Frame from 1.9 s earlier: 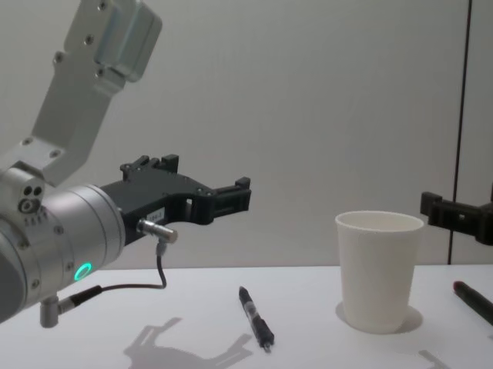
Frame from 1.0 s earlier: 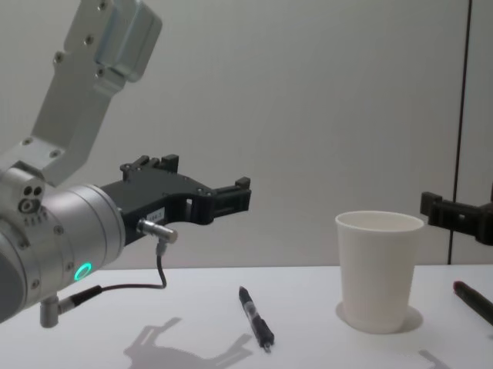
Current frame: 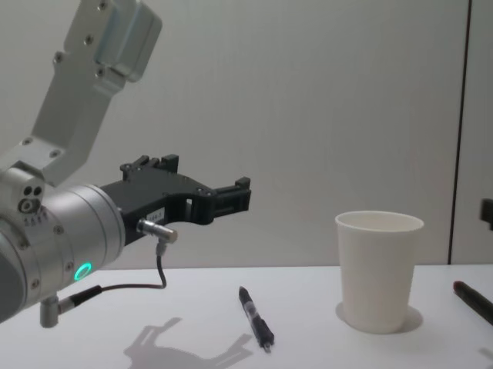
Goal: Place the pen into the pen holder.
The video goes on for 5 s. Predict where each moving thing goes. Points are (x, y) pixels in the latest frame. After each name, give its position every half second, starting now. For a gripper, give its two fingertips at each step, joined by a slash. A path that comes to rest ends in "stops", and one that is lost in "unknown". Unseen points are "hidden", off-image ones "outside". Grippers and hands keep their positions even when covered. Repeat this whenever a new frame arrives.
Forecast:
right gripper: (485, 211)/(491, 201) outside outside outside (482, 260)/(491, 256) (466, 280)/(491, 276) (456, 295)/(491, 291) (454, 306)/(491, 302) (455, 311)/(491, 307) (457, 312)/(491, 308) (461, 311)/(491, 308)

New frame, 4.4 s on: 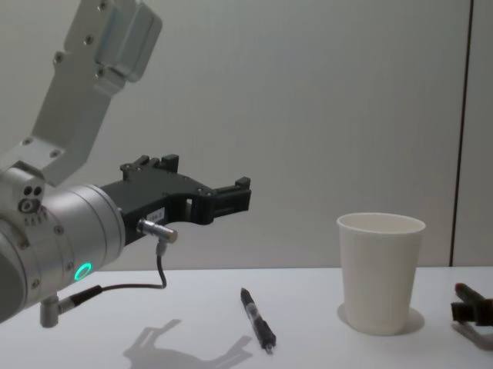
black marker with red ends: (487, 311) (487, 311) (487, 311) (487, 311) (487, 311) (487, 311) (487, 311) (486, 304) (479, 263) (460, 199) (432, 162)
right gripper: (456, 312)/(491, 308) (460, 311)/(491, 308) (465, 311)/(491, 308) (469, 310)/(491, 307) (473, 310)/(491, 307) (476, 309)/(489, 307) (476, 309)/(488, 307) (474, 302)/(487, 299) (466, 258)/(478, 254) (446, 192)/(459, 188) (419, 156)/(432, 151)

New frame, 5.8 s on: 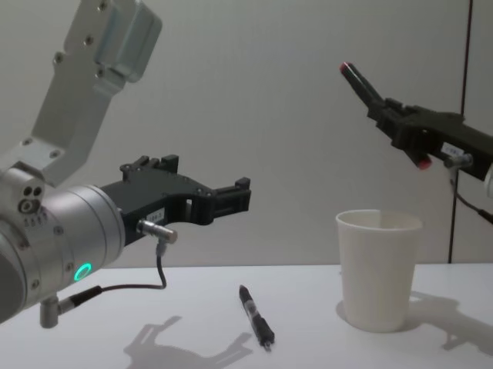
black marker with red ends: (385, 115) (367, 122) (357, 157) (350, 199) (349, 229) (356, 241) (363, 252) (366, 258) stops
white paper cup: (378, 271) (378, 271) (374, 269) (368, 266) (365, 265) (366, 268) stops
right gripper: (373, 111)/(386, 105) (354, 119)/(368, 112) (346, 127)/(362, 121) (340, 135)/(360, 130) (337, 141)/(362, 135) (338, 140)/(373, 132) (339, 140)/(383, 129) (375, 121)/(429, 108) (412, 111)/(472, 98) (414, 134)/(477, 122) (421, 176)/(488, 165)

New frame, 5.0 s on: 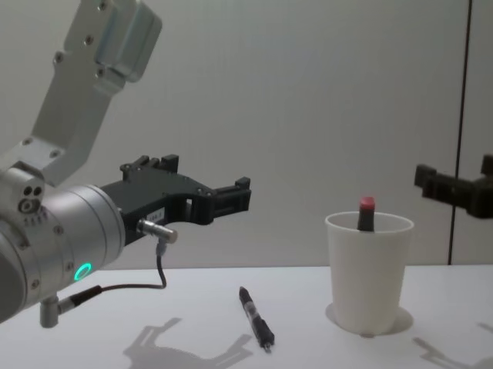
left gripper: (172, 166)/(245, 192) (173, 168)/(246, 194) (175, 169)/(247, 195) (174, 175)/(245, 200) (164, 194)/(234, 219) (162, 215)/(233, 237) (156, 229)/(229, 245) (153, 239)/(226, 254) (177, 249)/(251, 265) (202, 258)/(275, 275) (213, 265)/(284, 279)
right gripper: (421, 176)/(488, 165) (423, 186)/(490, 175) (424, 196)/(491, 186) (426, 204)/(491, 194) stops

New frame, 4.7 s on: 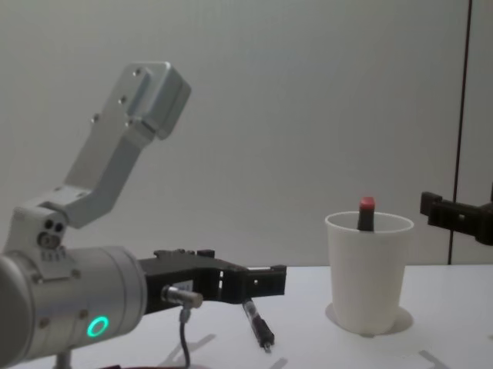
left gripper: (209, 261)/(281, 278) (215, 268)/(287, 280) (220, 275)/(291, 282) (220, 284)/(288, 290) (220, 292)/(286, 299) (221, 299)/(285, 305) (226, 302)/(290, 307) (224, 307)/(287, 313) (224, 307)/(286, 318) (226, 307)/(284, 319) (227, 307)/(282, 320)

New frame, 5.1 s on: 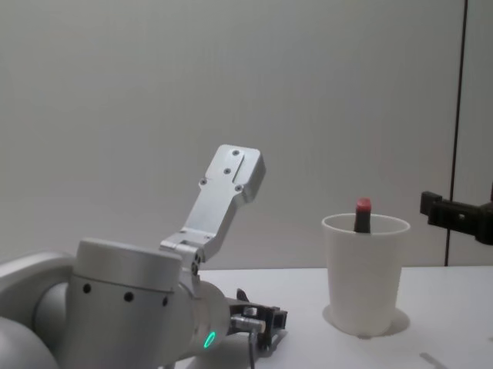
black ballpoint pen: (252, 319) (251, 319) (256, 319) (253, 319) (234, 291) (214, 262) (194, 205) (184, 139) (212, 107) (269, 109) (306, 115)
left gripper: (227, 307)/(282, 320) (243, 309)/(279, 318) (256, 312)/(272, 317) (257, 313)/(267, 316) (235, 284)/(245, 287) (213, 254)/(223, 258) (193, 198)/(203, 201) (185, 129)/(195, 133) (215, 94)/(224, 100) (271, 96)/(280, 104) (308, 102)/(317, 110)

